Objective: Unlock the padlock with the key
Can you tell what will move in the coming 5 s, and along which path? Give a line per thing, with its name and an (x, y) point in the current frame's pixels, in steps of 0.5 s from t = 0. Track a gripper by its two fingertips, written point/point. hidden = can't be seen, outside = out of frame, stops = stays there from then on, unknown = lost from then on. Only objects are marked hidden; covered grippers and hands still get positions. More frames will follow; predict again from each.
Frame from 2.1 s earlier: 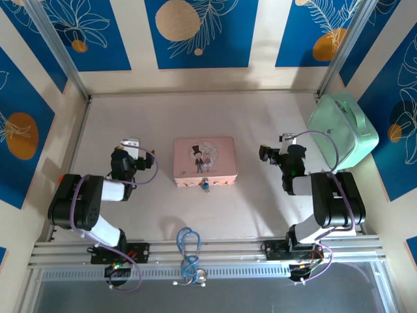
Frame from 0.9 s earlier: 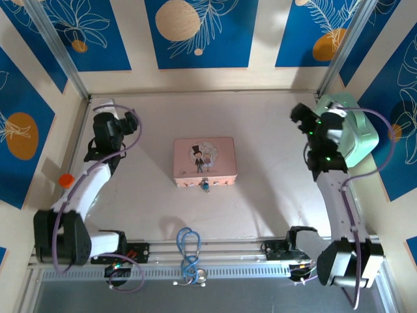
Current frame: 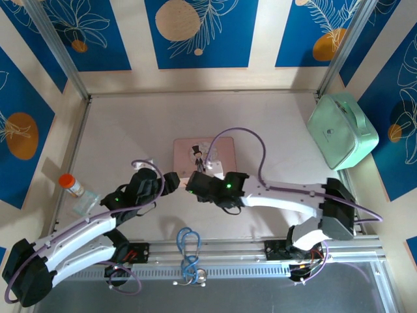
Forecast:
robot's left gripper: (155, 175)/(170, 169) (160, 178)/(171, 171) (157, 180)/(165, 174) (154, 181)/(160, 176) (153, 183)/(159, 179) (154, 185)/(159, 181) (154, 185)/(159, 181) (155, 185)/(160, 181) (156, 184)/(161, 181) (156, 184)/(162, 181) (166, 185)/(175, 182)
robot's right gripper: (202, 189)/(219, 187) (198, 188)/(213, 187) (198, 187)/(211, 186) (197, 186)/(208, 185) (196, 187)/(209, 186) (195, 186)/(208, 186) (200, 184)/(208, 184) (199, 185)/(211, 185) (199, 182)/(208, 182) (203, 184)/(208, 184) (204, 187)/(205, 187)

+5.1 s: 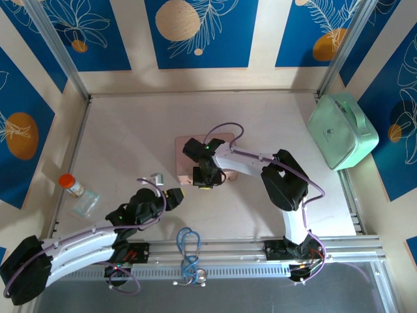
robot's left gripper: (169, 185)/(178, 183) (171, 183)/(177, 181) (170, 183)/(175, 182) (170, 184)/(176, 182) (169, 185)/(175, 183) (169, 184)/(175, 183) (169, 185)/(175, 183) (174, 186)/(180, 185) (185, 188)/(189, 187) (194, 188)/(200, 188) (196, 184)/(200, 184)
robot's right gripper: (204, 188)/(204, 188) (197, 187)/(213, 187) (201, 183)/(212, 184) (202, 183)/(211, 183) (202, 181)/(212, 181) (203, 179)/(210, 179) (204, 180)/(208, 180) (204, 187)/(208, 187) (201, 185)/(206, 186) stops

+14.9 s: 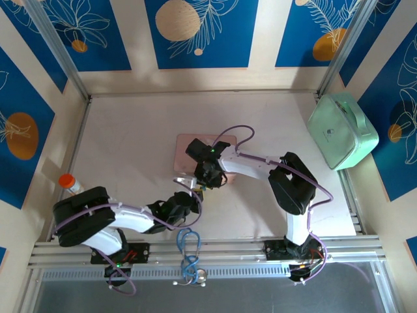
robot's left gripper: (198, 184)/(198, 184) (199, 188)/(199, 188) (202, 185)/(202, 185) (202, 185)/(202, 185) (202, 186)/(202, 186) (202, 187)/(203, 187) (183, 183)/(197, 184) (173, 185)/(181, 182) (174, 187)/(182, 182) (172, 185)/(179, 181) (171, 187)/(176, 183)
robot's right gripper: (201, 185)/(205, 186) (199, 188)/(206, 191) (197, 186)/(214, 192) (200, 186)/(215, 191) (202, 188)/(210, 191) (206, 190)/(207, 191) (205, 191)/(206, 191) (198, 186)/(199, 187) (196, 193)/(210, 197) (200, 188)/(213, 190) (198, 189)/(209, 191)

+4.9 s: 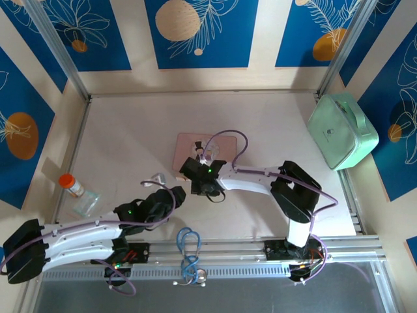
robot's left gripper: (172, 186)/(177, 182) (170, 185)/(175, 181) (150, 160)/(169, 150) (158, 161)/(173, 155) (163, 161)/(175, 155) (164, 162)/(174, 156) (164, 163)/(174, 157) stops

